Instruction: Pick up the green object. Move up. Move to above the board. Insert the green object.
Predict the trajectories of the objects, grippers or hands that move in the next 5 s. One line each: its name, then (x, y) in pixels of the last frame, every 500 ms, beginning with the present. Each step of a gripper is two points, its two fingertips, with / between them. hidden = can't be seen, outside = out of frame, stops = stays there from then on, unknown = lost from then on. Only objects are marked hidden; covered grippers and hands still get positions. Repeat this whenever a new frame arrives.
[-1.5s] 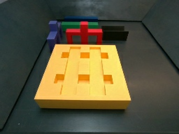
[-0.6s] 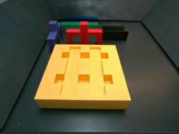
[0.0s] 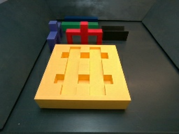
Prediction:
robot gripper: outside outside (92, 16)/(83, 10) (90, 16)/(85, 10) (83, 22)/(82, 15) (80, 27)/(79, 20) (79, 29)/(79, 23) (78, 29)/(78, 25) (79, 29)/(79, 26) stops

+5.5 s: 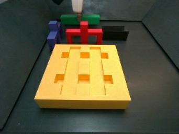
green rectangular block: (80, 20) hidden hidden hidden hidden hidden hidden hidden hidden (70, 15) (70, 27)
robot gripper: (79, 22)/(79, 19) outside outside outside outside outside outside outside outside (60, 7)/(84, 8) (61, 22)/(82, 22)

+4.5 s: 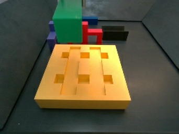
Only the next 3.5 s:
green rectangular block: (70, 15) (70, 27) (70, 40) (69, 51) (68, 55) (70, 61) (71, 65) (72, 67)
robot gripper: (60, 7)/(84, 8) (61, 22)/(82, 22) (62, 36)/(81, 36) (62, 48)/(79, 49) (62, 52)/(78, 53) (63, 58)/(79, 59) (64, 61)/(80, 62) (65, 63)/(80, 64)

